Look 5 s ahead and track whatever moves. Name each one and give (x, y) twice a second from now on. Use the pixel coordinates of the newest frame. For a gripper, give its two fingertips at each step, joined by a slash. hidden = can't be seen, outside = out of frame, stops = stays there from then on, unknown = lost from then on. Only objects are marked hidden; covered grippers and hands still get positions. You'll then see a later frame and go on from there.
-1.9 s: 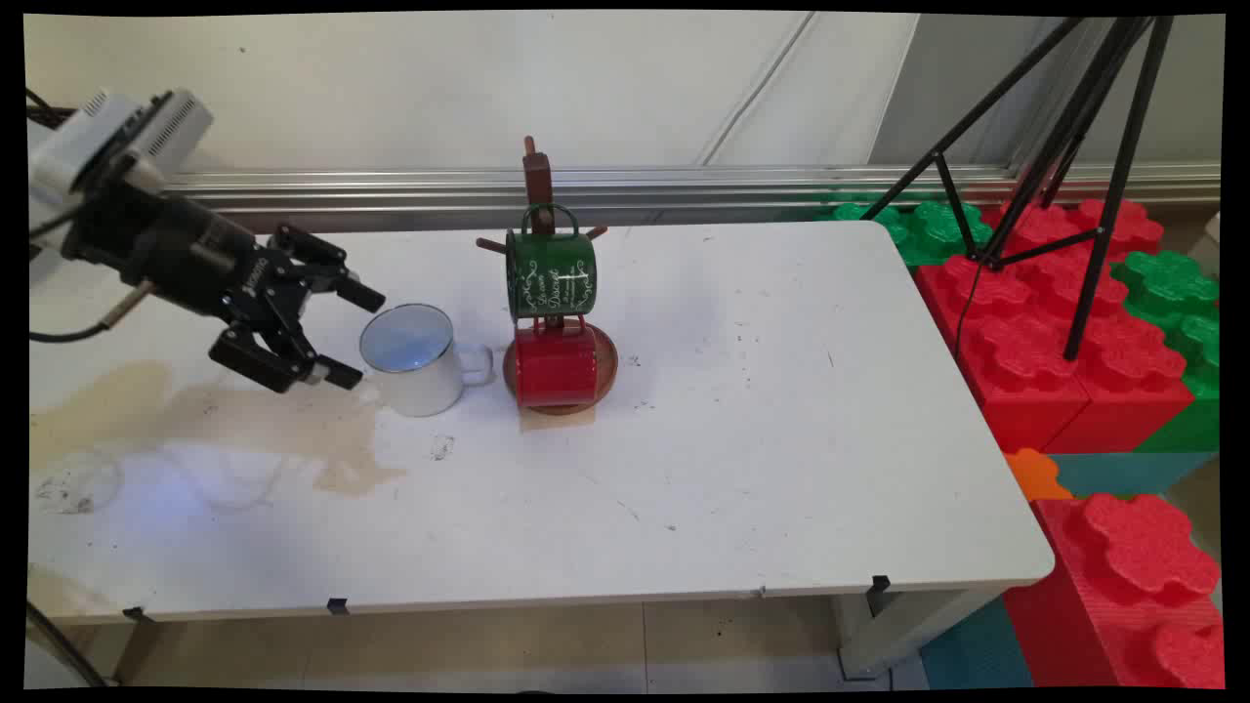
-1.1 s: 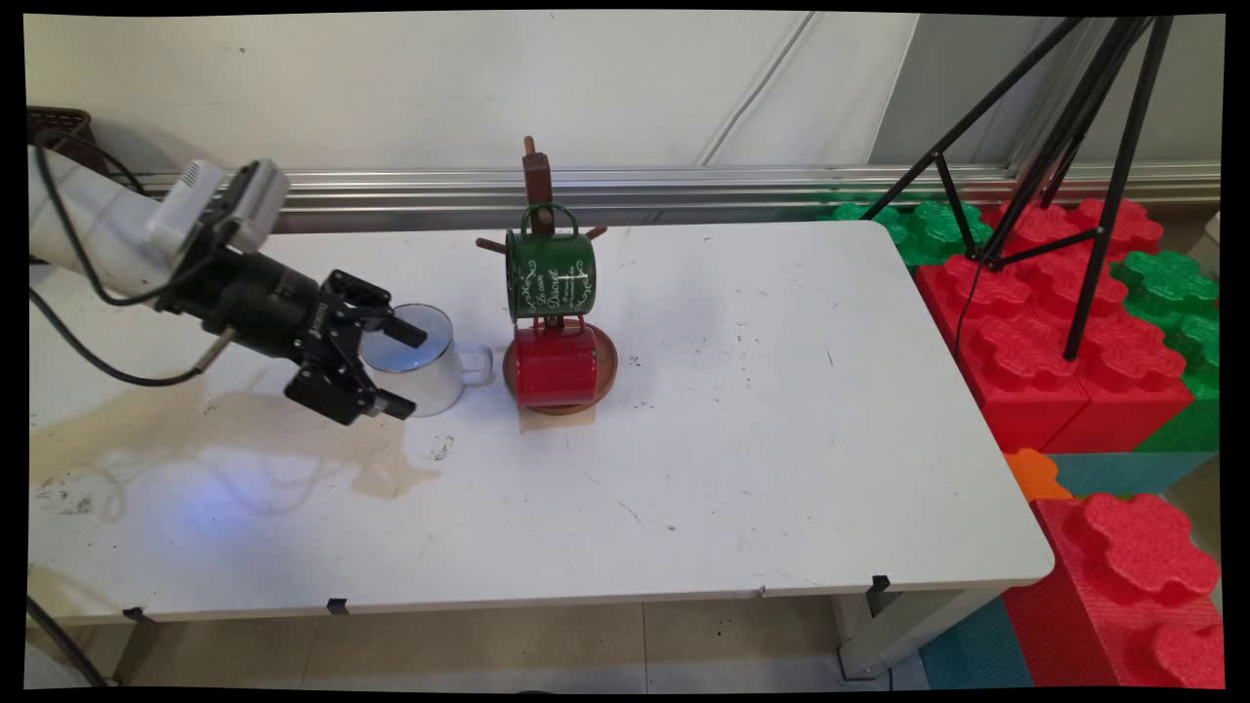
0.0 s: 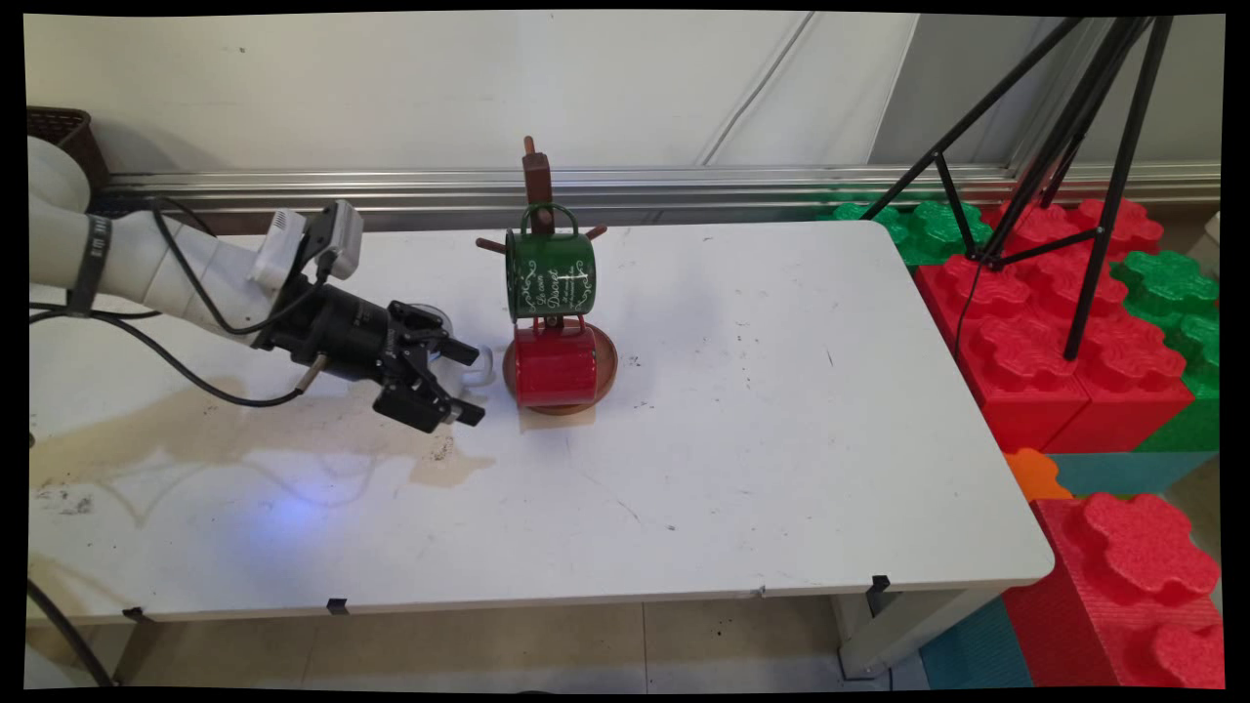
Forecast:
black gripper: (476, 357)/(482, 416) (488, 357)/(497, 412) (495, 357)/(507, 410) (502, 356)/(516, 409) (508, 355)/(523, 404) (513, 352)/(528, 401) (517, 351)/(534, 399) (522, 358)/(540, 395) (529, 371)/(540, 391) (533, 381)/(539, 390) (531, 388)/(537, 398)

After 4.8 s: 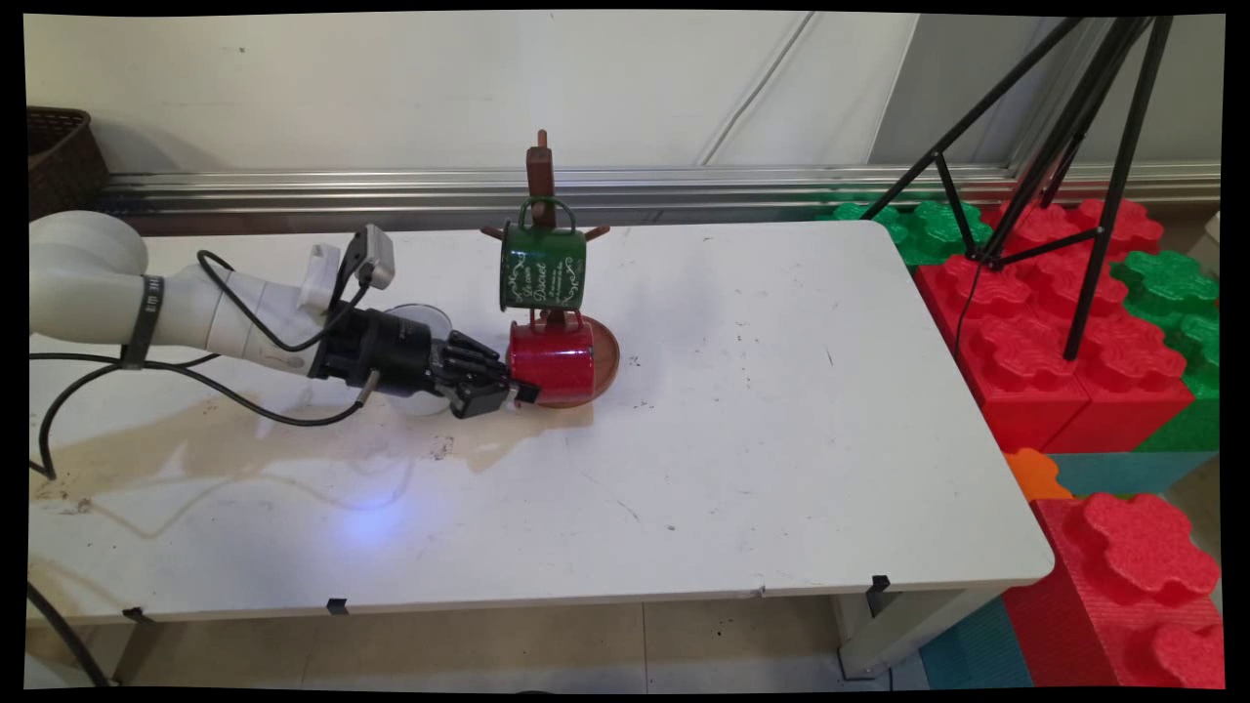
red mug: (551, 359) (551, 374) (539, 394) (518, 416) (471, 414) (414, 422) (357, 430) (323, 429) (296, 425) (286, 424) (285, 424)
black gripper: (533, 383)/(539, 392) (529, 396)/(533, 406) (514, 409)/(517, 419) (493, 422)/(495, 432) (445, 424)/(445, 434) (386, 433)/(385, 444) (326, 442)/(324, 454) (293, 442)/(291, 453) (267, 441)/(265, 451) stops

